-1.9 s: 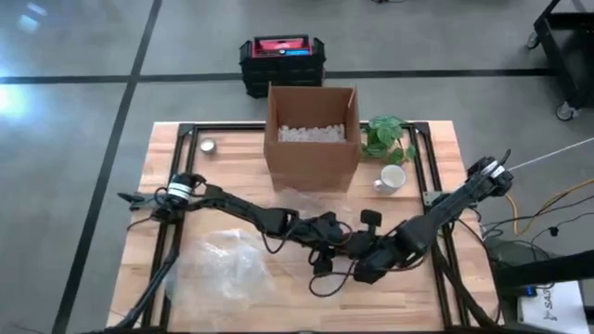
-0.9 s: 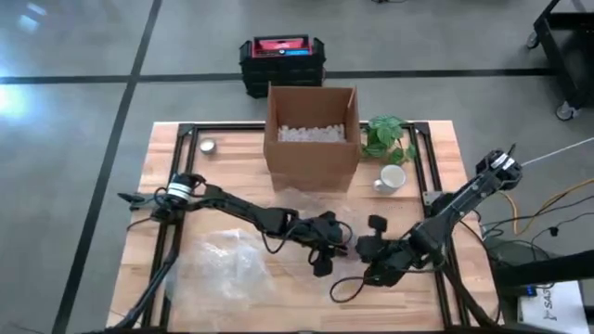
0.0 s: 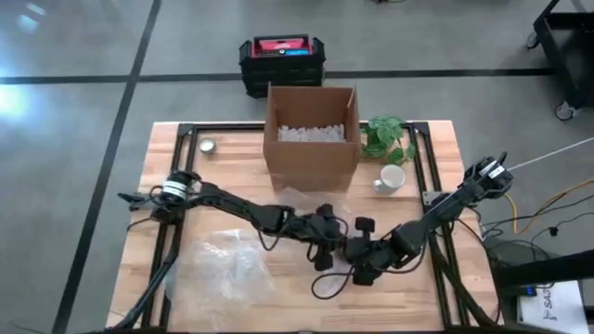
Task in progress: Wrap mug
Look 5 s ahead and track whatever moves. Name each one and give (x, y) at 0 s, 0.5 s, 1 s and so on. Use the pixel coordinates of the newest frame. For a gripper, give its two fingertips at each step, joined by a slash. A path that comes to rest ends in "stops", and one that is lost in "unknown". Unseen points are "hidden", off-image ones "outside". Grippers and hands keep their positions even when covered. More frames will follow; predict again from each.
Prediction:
pink mug: (340, 247) (340, 247) (340, 247) (340, 247) hidden hidden (352, 247) hidden hidden hidden hidden
right gripper: (342, 251)/(342, 256) (359, 242)/(357, 258) (364, 236)/(358, 253) (343, 244)/(343, 252) (338, 244)/(338, 251) (359, 235)/(356, 250) (365, 232)/(360, 251) (352, 239)/(349, 252) (345, 243)/(346, 255) (345, 243)/(347, 258) (339, 243)/(340, 252)

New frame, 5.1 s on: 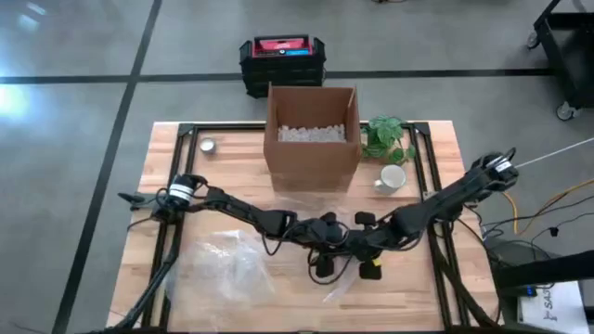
clear bubble wrap sheet: (317, 239) (317, 239) (317, 238) (317, 238) (317, 238) (318, 238) (324, 238) (332, 242) (335, 249) (336, 255) (336, 256)
left gripper: (347, 245)/(345, 252) (347, 245)/(345, 252) (347, 243)/(343, 253) (293, 207)/(288, 226) (277, 205)/(269, 221) (284, 211)/(280, 218) (312, 221)/(310, 225) (341, 240)/(339, 243) (347, 244)/(345, 248) stops

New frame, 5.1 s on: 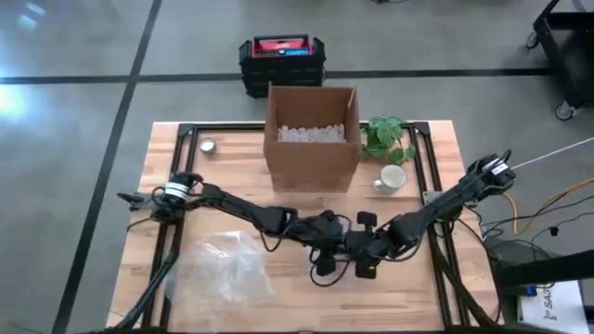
left gripper: (346, 242)/(344, 248) (328, 225)/(324, 242) (304, 232)/(304, 249) (335, 249)/(334, 253) (347, 253)/(347, 258) (348, 253)/(347, 258) (342, 243)/(341, 257) (346, 243)/(345, 253) (347, 244)/(347, 251) (345, 242)/(345, 252) (334, 238)/(332, 255)

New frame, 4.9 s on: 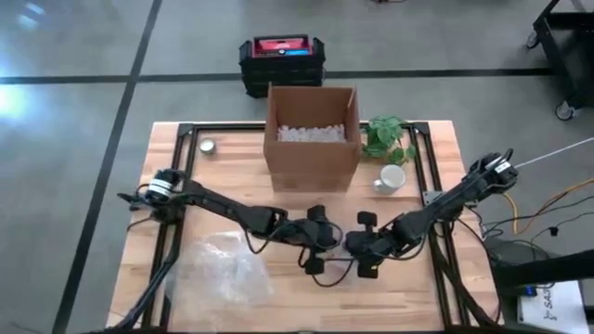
left gripper: (338, 235)/(336, 252) (318, 250)/(315, 264) (347, 254)/(345, 257) (355, 250)/(354, 255) (354, 247)/(353, 251) (351, 237)/(350, 249) (354, 225)/(353, 229) (354, 240)/(353, 245) (354, 244)/(352, 249) stops
right gripper: (346, 244)/(346, 250) (346, 244)/(346, 250) (347, 243)/(347, 250) (349, 239)/(350, 253) (352, 244)/(352, 250) (352, 244)/(352, 250) (351, 244)/(351, 250) (350, 244)/(350, 250) (350, 244)/(350, 250) (359, 234)/(357, 250) (357, 235)/(355, 250)

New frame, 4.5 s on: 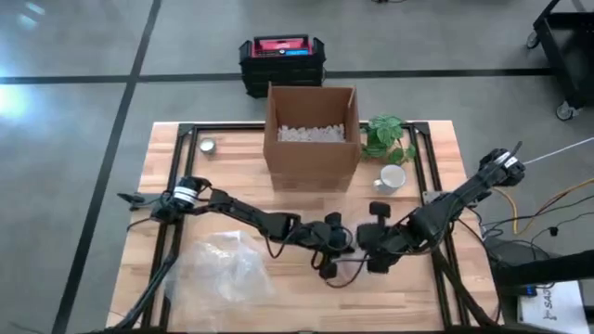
left gripper: (355, 249)/(353, 252) (355, 249)/(353, 252) (355, 249)/(353, 252) (355, 249)/(353, 252) (349, 248)/(347, 251) (344, 246)/(342, 250) (338, 249)/(335, 253) (338, 253)/(336, 258) (346, 250)/(344, 255) (346, 249)/(344, 253) (347, 243)/(344, 254)
right gripper: (359, 234)/(357, 250) (357, 235)/(355, 250) (354, 236)/(354, 249) (352, 238)/(352, 249) (349, 240)/(349, 249) (347, 242)/(347, 249) (345, 243)/(345, 249) (345, 243)/(345, 249) (348, 240)/(348, 251) (345, 240)/(346, 252) (343, 243)/(343, 249)

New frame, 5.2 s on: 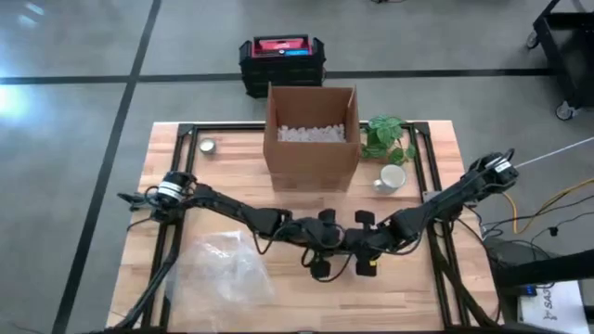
pink mug: hidden hidden (351, 247) (351, 247) (351, 247) (353, 244) (353, 244) (350, 234) (338, 184) (326, 134) (318, 104)
clear bubble wrap sheet: (350, 253) (351, 253) (353, 252) (353, 252) (354, 251) (355, 249) (355, 248) (352, 238) (340, 190) (328, 142) (321, 113)
left gripper: (347, 238)/(344, 255) (349, 240)/(347, 251) (350, 242)/(348, 249) (350, 241)/(348, 248) (350, 242)/(348, 248) (350, 243)/(348, 247) (350, 242)/(348, 247) (340, 235)/(338, 244) (315, 229)/(314, 236) (291, 222)/(289, 227) (276, 218)/(274, 222)
right gripper: (343, 243)/(343, 249) (343, 241)/(344, 247) (348, 235)/(349, 247) (349, 238)/(350, 248) (348, 237)/(349, 246) (357, 227)/(354, 241) (351, 230)/(347, 244) (345, 222)/(343, 234) (336, 173)/(334, 186) (327, 123)/(325, 138) (322, 94)/(319, 109)

